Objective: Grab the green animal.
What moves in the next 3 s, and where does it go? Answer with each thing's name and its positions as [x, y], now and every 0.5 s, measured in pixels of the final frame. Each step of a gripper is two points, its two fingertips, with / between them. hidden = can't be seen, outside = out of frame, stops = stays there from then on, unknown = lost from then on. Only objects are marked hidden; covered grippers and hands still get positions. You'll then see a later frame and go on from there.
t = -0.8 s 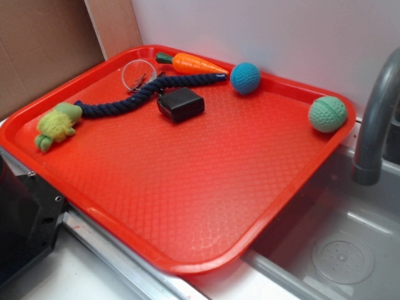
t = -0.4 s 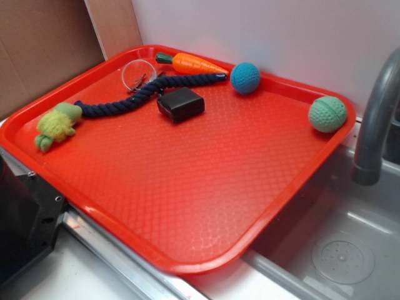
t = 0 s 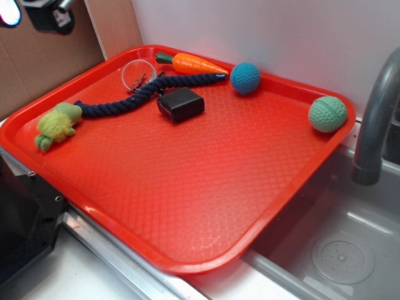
green plush animal: [57, 125] [57, 125] [57, 125] [49, 116] [40, 107] [42, 52] [47, 0]
robot's right gripper: [12, 13]/[57, 17] [24, 61]/[66, 61] [32, 102]/[70, 105] [49, 121]/[78, 123] [45, 115]/[69, 117] [59, 39]/[83, 43] outside

